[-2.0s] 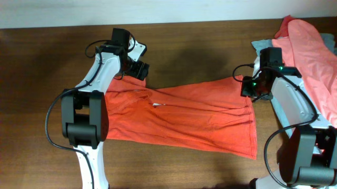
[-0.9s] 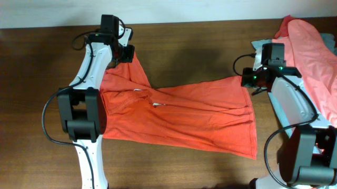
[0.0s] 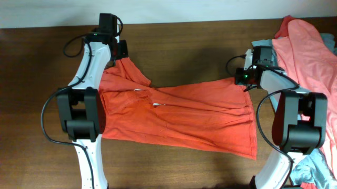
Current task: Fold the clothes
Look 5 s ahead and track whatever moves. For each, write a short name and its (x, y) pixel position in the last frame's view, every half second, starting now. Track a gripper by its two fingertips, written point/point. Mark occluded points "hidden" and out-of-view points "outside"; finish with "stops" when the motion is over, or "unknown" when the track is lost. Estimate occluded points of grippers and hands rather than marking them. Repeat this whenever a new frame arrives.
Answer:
red T-shirt with white logo: (174, 112) (173, 108) (172, 114) (172, 118) (172, 121) (172, 122) stops
robot's left gripper: (117, 53)/(117, 53) (113, 52)/(113, 52) (101, 74)/(101, 74) (99, 88)/(99, 88) (102, 102)/(102, 102) (93, 116)/(93, 116) (90, 121)/(97, 120) (109, 89)/(115, 88) (126, 97)/(132, 97) (125, 109)/(131, 109) (124, 110)/(130, 110)
robot's right gripper: (241, 78)/(241, 78) (252, 76)/(253, 76) (257, 96)/(258, 96) (262, 105)/(264, 105) (261, 111)/(262, 112) (263, 122)/(269, 123) (263, 124)/(267, 125) (244, 99)/(247, 99) (209, 117)/(212, 117) (223, 130)/(226, 130) (236, 124)/(240, 125)

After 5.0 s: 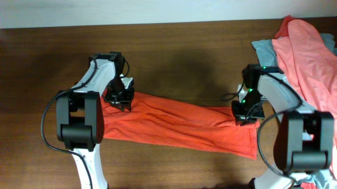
red T-shirt with white logo: (173, 124) (173, 124) (173, 124) (173, 124) (173, 124) (173, 124) (173, 124) (173, 124) (172, 124) (176, 123) (185, 119)
robot's left gripper: (124, 110)/(130, 110) (124, 110)/(130, 110) (124, 110)/(130, 109) (124, 109)/(130, 109) (123, 109)/(131, 109) (123, 109)/(131, 109) (123, 109)/(131, 109) (121, 110)/(132, 110) (121, 110)/(132, 110) (122, 110)/(130, 110) (104, 100)/(112, 98)
robot's right gripper: (236, 124)/(240, 125) (231, 117)/(237, 118) (231, 120)/(236, 121) (241, 135)/(244, 135) (236, 106)/(243, 106) (235, 121)/(241, 121) (245, 134)/(250, 134) (249, 128)/(259, 133) (240, 129)/(245, 133) (246, 129)/(246, 130) (262, 117)/(262, 117)

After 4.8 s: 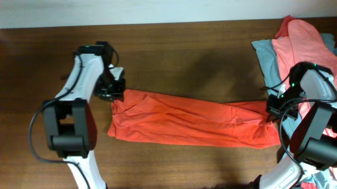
red T-shirt with white logo: (192, 120) (175, 118) (172, 118) (168, 118) (166, 118) (166, 118) (166, 118) (166, 118) (166, 118) (168, 118) (140, 113)
robot's left gripper: (115, 101)/(123, 101) (101, 100)/(109, 98) (103, 100)/(111, 98) (103, 100)/(111, 97) (103, 100)/(111, 98) (103, 100)/(111, 98) (103, 101)/(111, 99) (98, 101)/(116, 97) (109, 114)/(125, 111) (124, 115)/(125, 115) (81, 97)/(82, 97)
robot's right gripper: (268, 121)/(268, 122) (227, 112)/(227, 112) (184, 115)/(188, 115) (179, 118)/(185, 116) (202, 105)/(206, 104) (181, 121)/(185, 119) (175, 124)/(179, 122) (210, 109)/(215, 108) (225, 109)/(231, 108) (226, 110)/(231, 109) (232, 109)/(237, 109)

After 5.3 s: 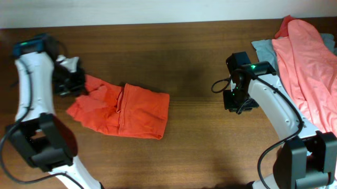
red T-shirt with white logo: (122, 109) (138, 114) (143, 116) (144, 115) (143, 114) (143, 113) (143, 118) (148, 115) (151, 113) (151, 113) (152, 115)
robot's left gripper: (89, 94)/(90, 94) (137, 100)/(138, 100) (145, 101)/(146, 101) (156, 100)/(167, 102) (120, 74)/(134, 75) (123, 77)/(136, 79) (123, 97)/(129, 98) (120, 109)/(123, 110) (119, 103)/(127, 104) (127, 78)/(143, 81) (142, 92)/(151, 92)
robot's right gripper: (233, 109)/(238, 109) (233, 110)/(239, 109) (233, 110)/(239, 110) (233, 110)/(239, 110) (216, 113)/(221, 112) (167, 123)/(172, 120) (155, 138)/(160, 136) (176, 121)/(182, 119) (188, 117)/(193, 115) (201, 109)/(207, 107) (202, 110)/(208, 108)

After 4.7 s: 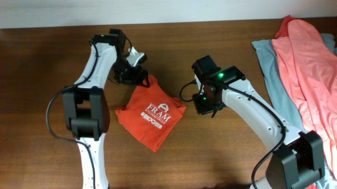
red T-shirt with white logo: (151, 113) (154, 117) (112, 109) (72, 99) (61, 95) stops
robot's left gripper: (134, 84)/(149, 86) (153, 97)/(153, 97) (104, 81)/(105, 81) (44, 91)/(46, 90) (21, 86)/(42, 74) (46, 52)/(71, 45) (108, 49)/(133, 53) (103, 68)/(129, 70) (87, 91)/(118, 93) (79, 121)/(112, 124) (80, 127)/(113, 130)
robot's right gripper: (201, 109)/(207, 108) (202, 110)/(208, 108) (203, 111)/(209, 110) (204, 111)/(210, 110) (203, 111)/(209, 109) (191, 102)/(207, 98) (209, 81)/(233, 81) (220, 97)/(246, 98) (233, 109)/(262, 108) (238, 130)/(267, 127) (239, 130)/(269, 127)

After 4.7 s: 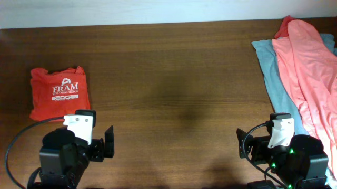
robot's left gripper: (79, 125)/(113, 127) (80, 127)/(113, 130) (80, 127)/(113, 130) (80, 127)/(113, 130) (80, 127)/(113, 130) (80, 127)/(113, 130) (82, 124)/(113, 125) (82, 112)/(114, 113) (90, 120)/(119, 121) stops
robot's right gripper: (238, 130)/(267, 127) (240, 130)/(269, 128) (234, 122)/(263, 115) (225, 119)/(252, 112) stops

